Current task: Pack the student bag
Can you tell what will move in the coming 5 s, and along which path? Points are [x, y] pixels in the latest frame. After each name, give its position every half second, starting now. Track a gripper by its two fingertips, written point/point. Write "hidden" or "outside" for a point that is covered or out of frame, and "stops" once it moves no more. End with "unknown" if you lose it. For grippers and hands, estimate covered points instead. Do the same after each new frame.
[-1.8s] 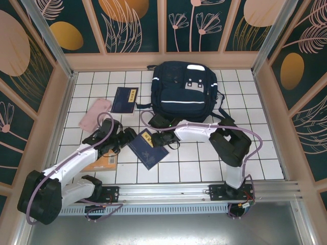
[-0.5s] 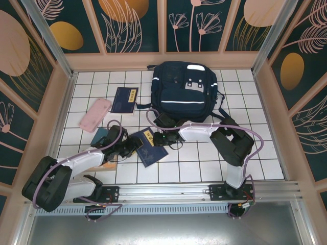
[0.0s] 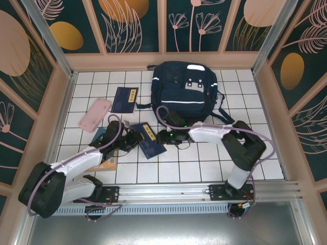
navy book with yellow label: [148, 140] [154, 102] [164, 98] [175, 94] [197, 97] [215, 103] [215, 105] [214, 107] [216, 108] [219, 109] [227, 107]
left gripper: [143, 136]/[139, 141] [149, 102]/[147, 106] [153, 98]/[150, 103] [157, 94]/[154, 100] [174, 99]/[171, 105] [188, 106]/[186, 113] [188, 108]/[184, 114] [187, 110]/[182, 116] [185, 110]/[180, 116] [181, 108]/[178, 111] [185, 92]/[183, 95]
right gripper: [157, 136]/[160, 143] [168, 105]/[180, 115] [177, 101]/[185, 109] [185, 97]/[190, 102] [204, 101]/[207, 105] [219, 107]/[221, 111] [219, 109]/[221, 113] [219, 111]/[222, 114] [220, 112]/[223, 116] [223, 113]/[226, 117] [229, 111]/[231, 115]

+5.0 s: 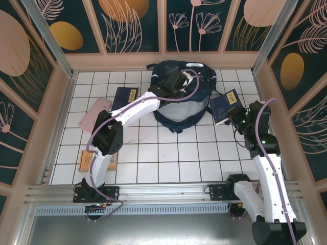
navy book with yellow label: [227, 107] [205, 109] [194, 101] [190, 91] [189, 91] hidden hidden hidden hidden hidden hidden
navy book with yellow label: [125, 100] [125, 100] [125, 100] [125, 100] [125, 100] [125, 100] [125, 100] [125, 100] [125, 103] [128, 114] [139, 131]
navy backpack: [183, 94] [184, 94] [187, 98] [188, 100] [187, 101] stops
left gripper: [185, 92]/[183, 95] [187, 82]/[185, 85] [186, 81]/[184, 84] [186, 82]/[184, 85] [186, 84]/[184, 87] [189, 89]/[187, 92] [168, 95]/[166, 102] [141, 93]/[138, 100] [141, 97]/[139, 103] [144, 109]/[142, 115] [153, 125]/[150, 130]
right gripper: [229, 111]/[231, 115] [213, 112]/[216, 116] [200, 104]/[202, 109] [195, 96]/[197, 101] [196, 99]/[199, 110] [206, 108]/[209, 122] [208, 114]/[214, 126] [196, 110]/[204, 122] [191, 107]/[200, 119] [190, 106]/[200, 118] [184, 109]/[193, 120]

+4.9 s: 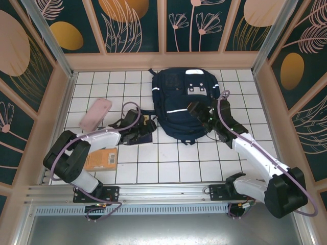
navy book with yellow label: [138, 130] [140, 135] [141, 138] [141, 138] [142, 138] [146, 136] [146, 134] [141, 127] [139, 101] [137, 85] [136, 85]
left gripper: [154, 125]/[152, 130] [146, 126]/[143, 132] [135, 131]/[132, 137] [135, 133]/[132, 139] [135, 135]/[131, 141] [141, 130]/[137, 137] [143, 129]/[139, 135] [137, 124]/[134, 128] [135, 102]/[133, 106] [133, 88]/[131, 92] [132, 88]/[130, 92]
right gripper: [188, 107]/[197, 119] [168, 117]/[174, 126] [149, 130]/[152, 135] [149, 131]/[151, 136] [149, 132]/[151, 137] [149, 132]/[151, 137] [149, 132]/[152, 137] [150, 128]/[154, 135] [151, 113]/[155, 122] [150, 100]/[152, 112] [147, 94]/[149, 106]

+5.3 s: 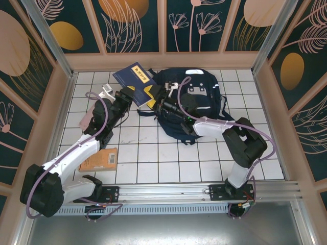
navy book with yellow label: [136, 85] [144, 88] [160, 90] [200, 95] [220, 105] [221, 108] [221, 109] [222, 109] [230, 109] [216, 108] [201, 107]
left gripper: [133, 88]/[131, 92] [136, 89]/[134, 95] [144, 93]/[142, 100] [176, 106]/[175, 116] [196, 119]/[191, 126] [197, 121]/[191, 128] [196, 121]/[189, 128] [192, 121]/[188, 125] [189, 106]/[186, 109] [191, 100]/[188, 103] [193, 95]/[191, 98]
right gripper: [144, 90]/[147, 103] [152, 92]/[155, 100] [166, 95]/[169, 99] [202, 100]/[205, 104] [220, 108]/[222, 113] [221, 111]/[223, 115] [221, 111]/[223, 115] [221, 112]/[224, 116] [229, 112]/[231, 116] [217, 110]/[219, 115] [205, 109]/[208, 113]

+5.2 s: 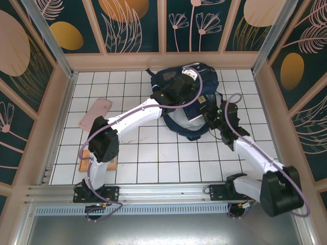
navy book with yellow label: [196, 106] [192, 98] [191, 94] [188, 95] hidden hidden hidden hidden hidden hidden hidden
orange book with barcode: [98, 160] [98, 160] [98, 160] [98, 160] [98, 160] [98, 160] [98, 160] [111, 154] [140, 150] [146, 149] [146, 149]
small teal wallet: hidden hidden hidden hidden hidden hidden [102, 138] [105, 134] [109, 130] stops
left gripper: [194, 92]/[192, 95] [192, 92]/[190, 95] [192, 91]/[190, 94] [192, 92]/[190, 95] [188, 104]/[184, 112] [147, 127]/[145, 133] [136, 141]/[134, 145] [146, 138]/[143, 143] [173, 139]/[171, 144] [152, 125]/[151, 132] [134, 129]/[132, 137]
right gripper: [201, 109]/[203, 113] [196, 101]/[198, 105] [194, 97]/[197, 108] [197, 106]/[203, 120] [215, 117]/[221, 130] [201, 113]/[208, 125] [193, 111]/[202, 123] [192, 111]/[201, 122] [193, 110]/[202, 122] [168, 115]/[174, 124] [144, 131]/[147, 137]

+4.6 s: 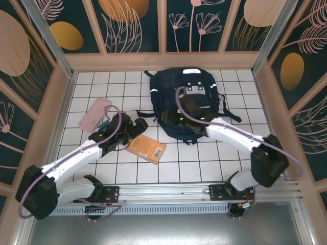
orange book with barcode: [146, 149] [146, 149] [152, 145] [157, 143] [157, 143] [157, 143] [155, 143] [153, 142] stops
left gripper: [145, 122]/[145, 129] [131, 131]/[129, 139] [136, 134]/[132, 144] [143, 137]/[136, 148] [151, 139]/[144, 149] [150, 141]/[145, 149] stops
right gripper: [162, 116]/[167, 125] [140, 135]/[143, 140] [148, 134]/[150, 139] [154, 133]/[156, 138] [155, 134]/[157, 139] [156, 135]/[161, 141] [157, 132]/[165, 138] [156, 130]/[164, 137] [155, 129]/[160, 136] [152, 130]/[156, 136] [150, 135]/[158, 141]

